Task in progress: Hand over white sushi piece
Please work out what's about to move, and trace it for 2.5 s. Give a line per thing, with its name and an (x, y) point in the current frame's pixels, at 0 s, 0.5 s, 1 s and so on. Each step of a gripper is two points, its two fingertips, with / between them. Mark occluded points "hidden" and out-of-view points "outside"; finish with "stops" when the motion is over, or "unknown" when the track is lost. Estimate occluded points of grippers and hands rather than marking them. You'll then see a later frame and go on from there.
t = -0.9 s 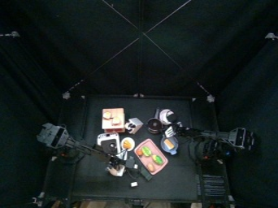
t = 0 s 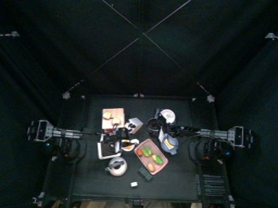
right gripper: (148, 135)/(150, 124) (143, 140)/(144, 128) (140, 143)/(141, 132) (139, 144)/(139, 133) (137, 144)/(137, 135) (136, 143)/(136, 136)

